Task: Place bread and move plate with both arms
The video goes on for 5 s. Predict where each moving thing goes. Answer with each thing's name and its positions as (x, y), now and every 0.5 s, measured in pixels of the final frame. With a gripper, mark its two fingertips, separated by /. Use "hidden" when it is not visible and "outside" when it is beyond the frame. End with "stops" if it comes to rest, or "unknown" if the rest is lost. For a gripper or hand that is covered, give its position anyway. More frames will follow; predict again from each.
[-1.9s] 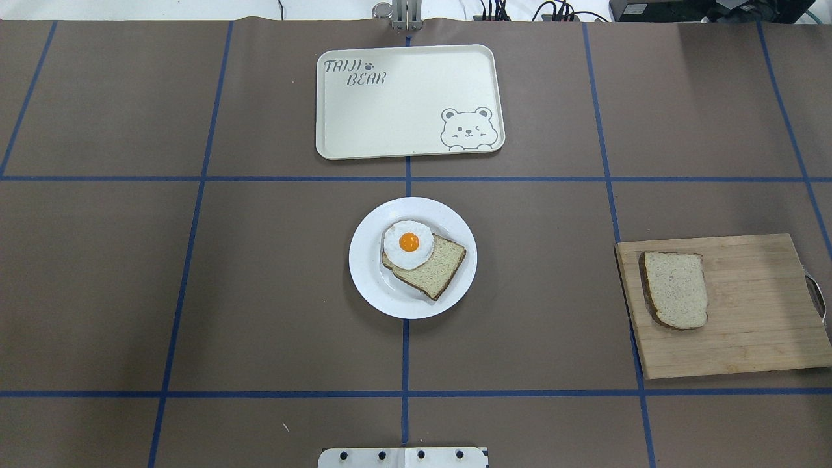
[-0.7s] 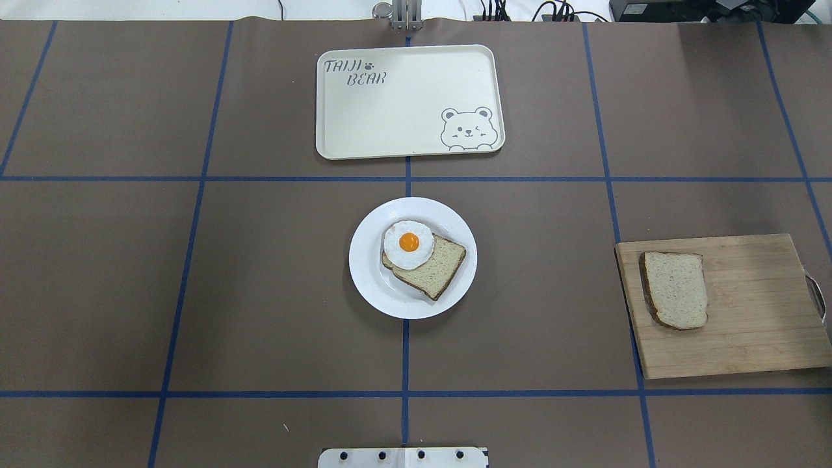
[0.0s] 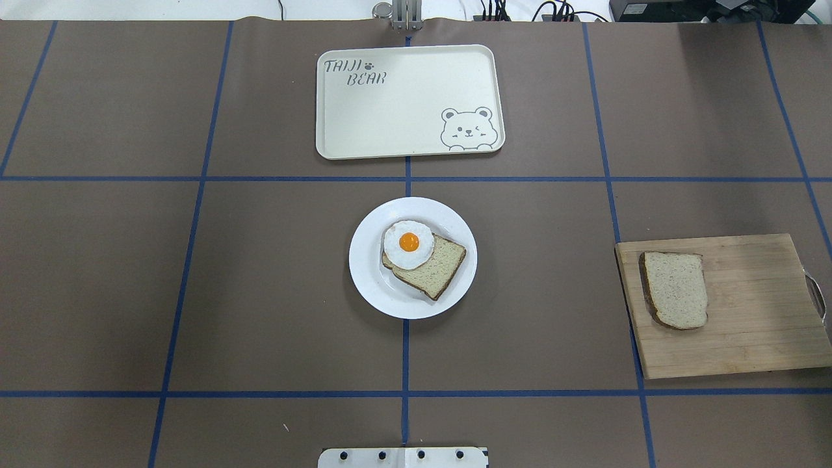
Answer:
robot's right gripper: outside (799, 191)/outside (727, 233)/(770, 242) (688, 258)/(725, 264) (685, 269)/(716, 274) (689, 278)/(716, 281) (691, 283)/(702, 284) (693, 284)/(697, 285) (703, 279)/(704, 279) (703, 272)/(704, 272) (709, 255)/(709, 255)

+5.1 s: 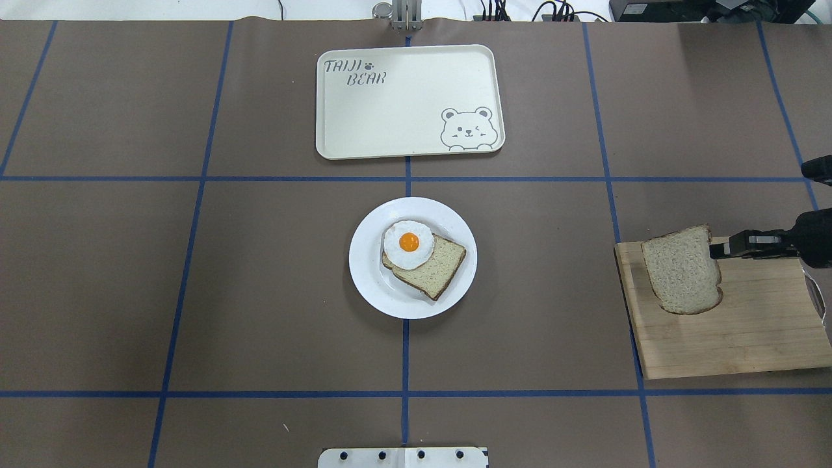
plain bread slice: (681, 270) (645, 241) (539, 209) (422, 238) (414, 241) (409, 243) stops
robot's left gripper: outside outside outside outside outside outside outside outside (2, 130)/(35, 140) (131, 181)/(161, 174) (262, 240)/(295, 230)
robot's right gripper: (710, 252)/(710, 252) (675, 217)/(676, 217) (559, 188)/(559, 188) (446, 219)/(446, 219) (430, 234)/(431, 233) (429, 226)/(430, 226) (429, 201)/(456, 194) (526, 132)/(567, 134) (677, 106)/(725, 100) outside outside

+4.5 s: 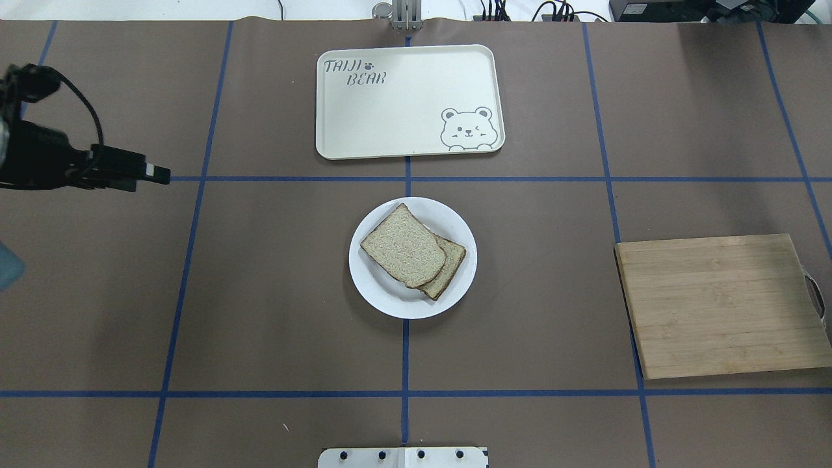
plain bread slice: (404, 246) (404, 246) (404, 246) (404, 246) (405, 245) (423, 250) (421, 209) (413, 154) (405, 99) (395, 80) (390, 82)
white round plate: (413, 257) (413, 257) (413, 257) (413, 257) (416, 256) (424, 255) (420, 213) (413, 159) (405, 105) (393, 87) (389, 87)
bread slice with dark crust: (425, 263) (425, 263) (425, 263) (425, 263) (427, 261) (441, 267) (437, 225) (428, 167) (418, 109) (407, 87) (402, 86)
robot's left gripper: (143, 186)/(173, 179) (270, 245)/(302, 234) (332, 280)/(358, 269) (360, 288)/(377, 282) (367, 288)/(379, 283) (380, 283)/(383, 282) (390, 271)/(391, 269) (383, 206)/(384, 204) (387, 135)/(387, 133) (377, 118)/(378, 115) (356, 142)/(371, 126)

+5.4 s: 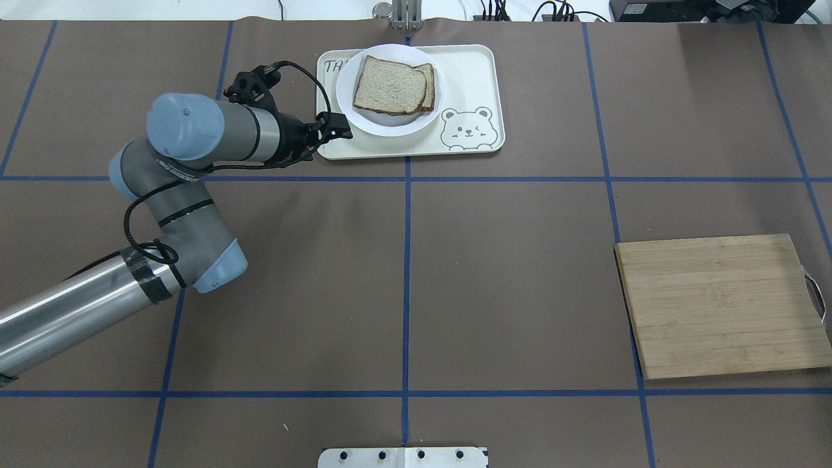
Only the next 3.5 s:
robot's left gripper: (313, 154)/(348, 134) (179, 129)/(222, 136) outside/(35, 116) outside outside outside outside outside

